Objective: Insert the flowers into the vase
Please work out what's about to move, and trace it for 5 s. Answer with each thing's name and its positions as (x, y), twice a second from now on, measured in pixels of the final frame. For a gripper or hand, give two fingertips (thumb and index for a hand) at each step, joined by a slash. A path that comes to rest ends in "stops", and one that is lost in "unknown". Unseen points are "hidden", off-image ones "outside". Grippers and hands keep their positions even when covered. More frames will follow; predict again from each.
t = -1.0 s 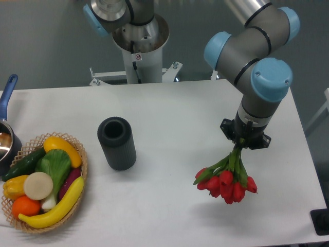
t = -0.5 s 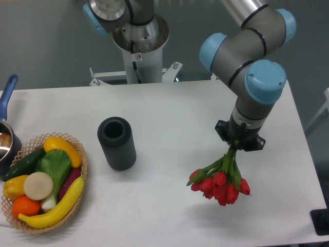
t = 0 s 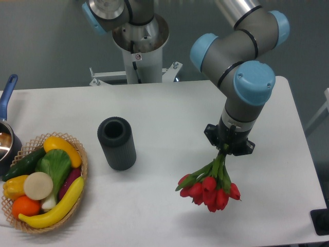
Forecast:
red tulip bouquet: (211, 184) (207, 192) (206, 199) (201, 203) (191, 189) (167, 147) (156, 111) (128, 85) (106, 79) (95, 85) (96, 95)
gripper: (222, 154)/(221, 153) (216, 164)/(214, 164) (213, 172)/(212, 171) (203, 186)/(201, 185) (192, 181)/(189, 180) (167, 154)/(165, 152) (159, 131)/(156, 129) (127, 110)/(125, 107) (109, 104)/(107, 102) (98, 107)/(96, 105) (99, 114)/(97, 112)

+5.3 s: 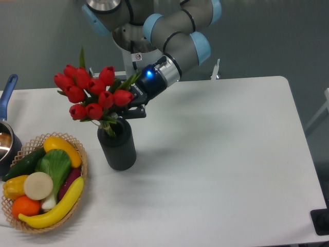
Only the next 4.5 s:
red tulip bouquet: (96, 100) (99, 104) (102, 108) (102, 117) (101, 119) (101, 119) (101, 119) (101, 119) (102, 120) (112, 134)
dark ribbed cylindrical vase: (117, 144) (117, 144) (117, 144) (117, 144) (117, 144) (117, 144) (117, 144) (117, 144) (117, 144) (126, 157)
human hand: outside outside outside outside outside outside outside (106, 182)/(136, 173) (108, 174)/(137, 161) (117, 176)/(146, 160)
gripper: (102, 120)/(100, 117) (106, 124)/(104, 121) (109, 127)/(106, 124) (120, 133)/(106, 117) (121, 133)/(107, 116) (129, 126)/(112, 111) (144, 110)/(122, 94) (188, 112)/(161, 99) (234, 126)/(205, 116) (251, 130)/(223, 120)

